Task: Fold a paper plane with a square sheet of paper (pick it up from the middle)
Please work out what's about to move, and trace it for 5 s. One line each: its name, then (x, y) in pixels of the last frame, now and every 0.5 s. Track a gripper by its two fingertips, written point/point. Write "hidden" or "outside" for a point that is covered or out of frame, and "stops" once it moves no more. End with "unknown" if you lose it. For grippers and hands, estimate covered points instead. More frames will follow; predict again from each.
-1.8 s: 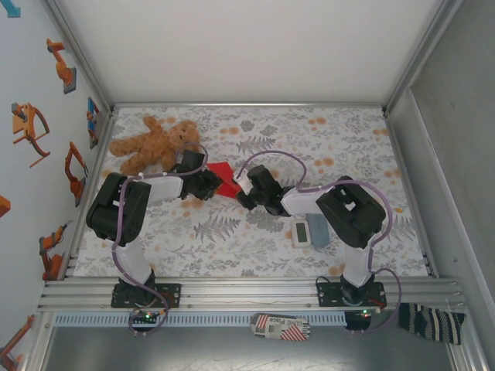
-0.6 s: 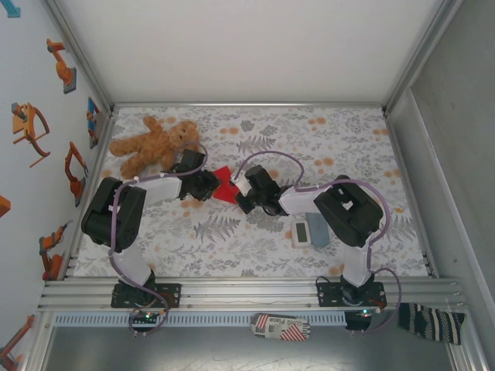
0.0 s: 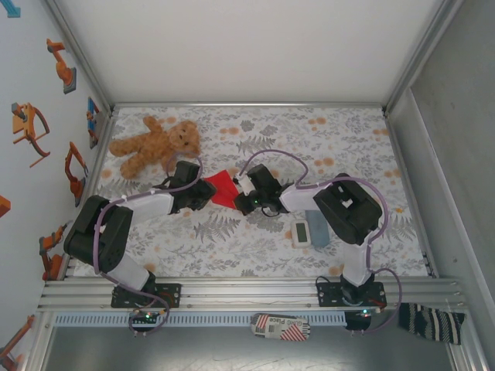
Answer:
red paper sheet: (223, 189) (230, 189) (234, 188) stops
robot's left gripper: (211, 196)/(215, 192) (220, 189)/(225, 185) (230, 192)/(236, 186) (233, 191)/(240, 185) (232, 191)/(241, 185) (231, 192)/(241, 185) (231, 192)/(242, 185) (231, 192)/(242, 185) (231, 192)/(243, 185) (232, 191)/(244, 184) (229, 184)/(243, 175)
robot's right gripper: (235, 202)/(235, 202) (239, 201)/(239, 201) (244, 199)/(244, 199) (244, 198)/(244, 198) (243, 199)/(245, 199) (245, 199)/(247, 200) stops

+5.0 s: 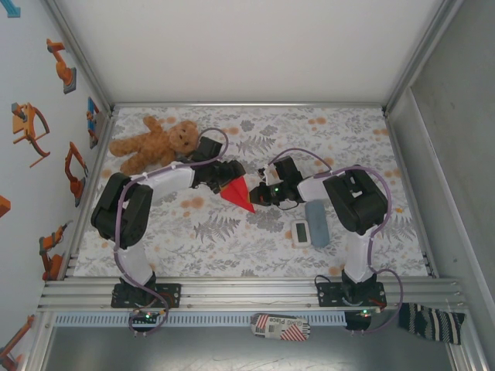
robot's left gripper: (229, 184)/(243, 175) (237, 185)/(242, 181) (239, 186)/(242, 183) (237, 185)/(239, 183) (237, 187)/(240, 184) (239, 185)/(242, 183) (239, 185)/(243, 182) (232, 193)/(237, 188) (230, 192)/(238, 186) (232, 187)/(242, 181) (232, 189)/(244, 182)

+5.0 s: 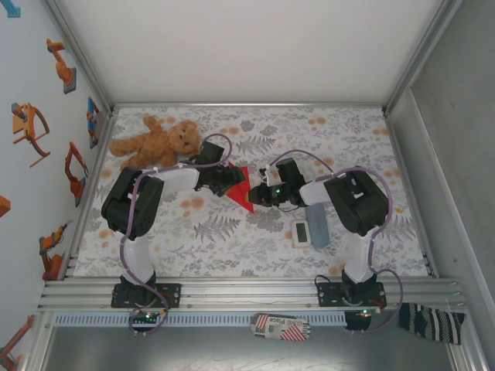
robot's left gripper: (232, 189)/(244, 182) (232, 189)/(245, 182) (232, 188)/(245, 182) (237, 175)/(247, 170) (243, 176)/(249, 172) (235, 185)/(243, 181) (235, 186)/(245, 181) (234, 187)/(247, 182) (234, 187)/(248, 182) stops

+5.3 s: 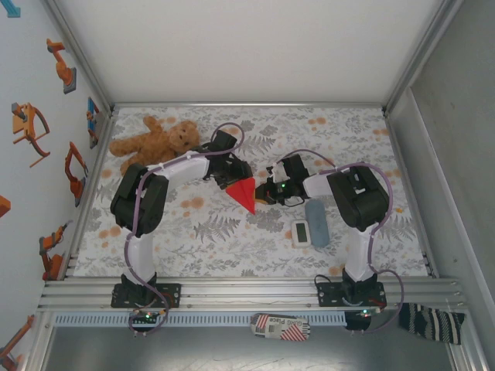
robot's left gripper: (235, 183)/(250, 178) (248, 178)/(253, 175) (246, 181)/(249, 179) stops

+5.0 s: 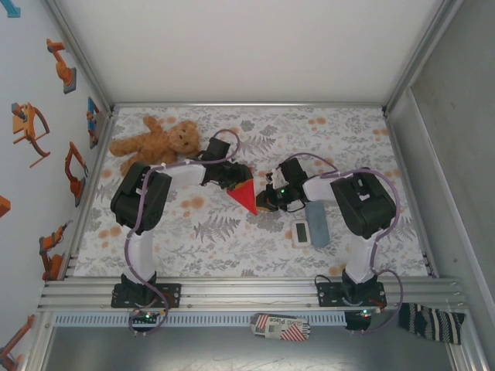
robot's left gripper: (245, 184)/(253, 179) (248, 185)/(255, 181) (249, 186)/(256, 182) (250, 187)/(257, 183) (249, 187)/(256, 183) (249, 187)/(256, 183) (249, 187)/(256, 183) (249, 187)/(256, 183) (241, 175)/(247, 171) (242, 175)/(249, 172) (241, 178)/(248, 175)

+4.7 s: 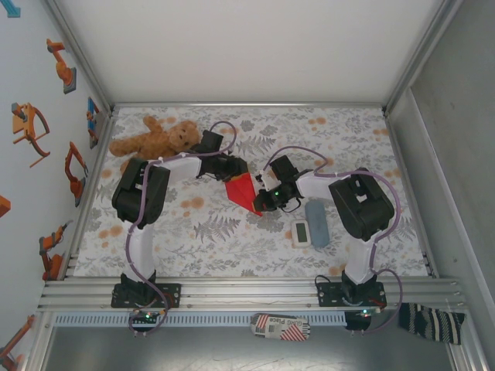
robot's left gripper: (242, 176)/(249, 172) (241, 178)/(248, 175) (241, 178)/(247, 176) (241, 178)/(248, 176) (241, 177)/(248, 174) (243, 177)/(247, 175) (244, 188)/(247, 187) stops
robot's right gripper: (254, 210)/(254, 210) (254, 210)/(254, 210) (250, 199)/(251, 199) (249, 199)/(250, 199) (250, 201)/(251, 201) (251, 201)/(251, 201) (250, 201)/(251, 201) (248, 199)/(248, 199) (252, 207)/(252, 207) (261, 222)/(261, 222) (253, 201)/(253, 201)

